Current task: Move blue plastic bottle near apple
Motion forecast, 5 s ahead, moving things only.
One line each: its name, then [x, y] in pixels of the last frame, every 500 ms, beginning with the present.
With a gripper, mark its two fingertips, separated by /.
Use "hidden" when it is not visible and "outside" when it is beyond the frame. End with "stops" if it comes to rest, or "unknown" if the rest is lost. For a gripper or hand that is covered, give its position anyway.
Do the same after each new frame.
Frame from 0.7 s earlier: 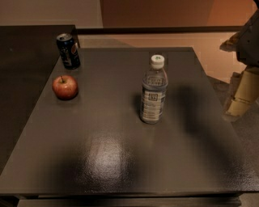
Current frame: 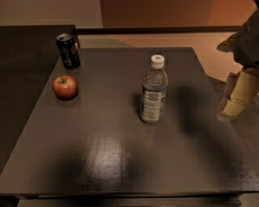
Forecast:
clear plastic water bottle: [154, 92] [154, 92] [154, 92] [154, 92] [151, 90] [147, 87] [143, 84] [126, 73] [109, 70] [95, 73] [87, 78]
robot gripper: [222, 118]/[218, 48] [197, 116]/[202, 50] [179, 114]/[188, 52] [164, 113]/[174, 54] [153, 107]/[163, 58] [144, 97]/[153, 62] [135, 87]/[142, 66] [117, 75]/[125, 54] [99, 72]/[107, 52] [84, 74]/[93, 54] [76, 79]/[84, 59]

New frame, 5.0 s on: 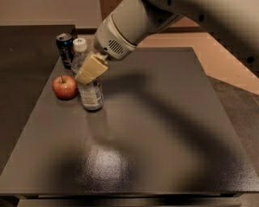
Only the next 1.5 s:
robot gripper: [76, 79]/[84, 59] [74, 80]/[81, 60] [72, 80]/[79, 61] [70, 89]/[82, 54]

